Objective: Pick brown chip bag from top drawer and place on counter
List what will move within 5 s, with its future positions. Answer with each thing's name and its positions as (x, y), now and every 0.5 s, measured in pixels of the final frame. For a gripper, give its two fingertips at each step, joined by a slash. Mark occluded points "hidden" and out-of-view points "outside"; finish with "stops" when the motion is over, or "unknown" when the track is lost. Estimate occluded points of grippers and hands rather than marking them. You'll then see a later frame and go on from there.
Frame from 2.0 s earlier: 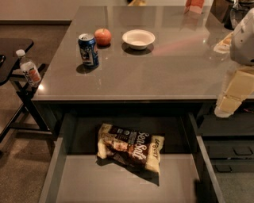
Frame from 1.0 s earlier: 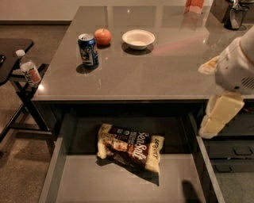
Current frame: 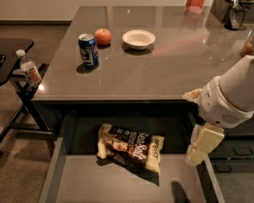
robot gripper: (184, 97)/(190, 163) (174, 105)/(176, 168) (168, 113)/(163, 176) (166, 117)/(156, 177) (165, 118)/(154, 174) (161, 121)/(148, 176) (156, 126)/(142, 177) (152, 129)/(139, 176) (148, 133)/(135, 174) (145, 137)/(134, 171) (143, 141)/(136, 165)

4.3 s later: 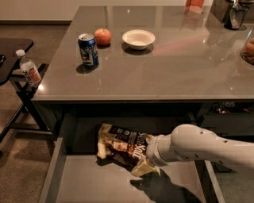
brown chip bag: (130, 147) (130, 146) (129, 146) (132, 143) (142, 132) (152, 122) (157, 109) (159, 94) (160, 71) (163, 55) (164, 54)
robot gripper: (146, 136)/(133, 173) (144, 140)/(135, 167) (141, 144)/(137, 160) (144, 142)/(143, 152) (157, 128)/(156, 138) (170, 114)/(169, 124) (178, 98)/(176, 109) (183, 82)/(180, 93) (180, 59)/(178, 70) (180, 43)/(179, 54) (179, 43)/(177, 54)

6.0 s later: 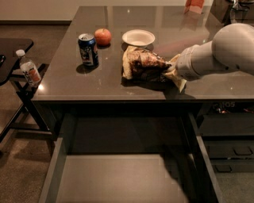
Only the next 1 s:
robot gripper: (167, 64)/(164, 73) (166, 63)/(162, 76) (165, 61)/(158, 84)

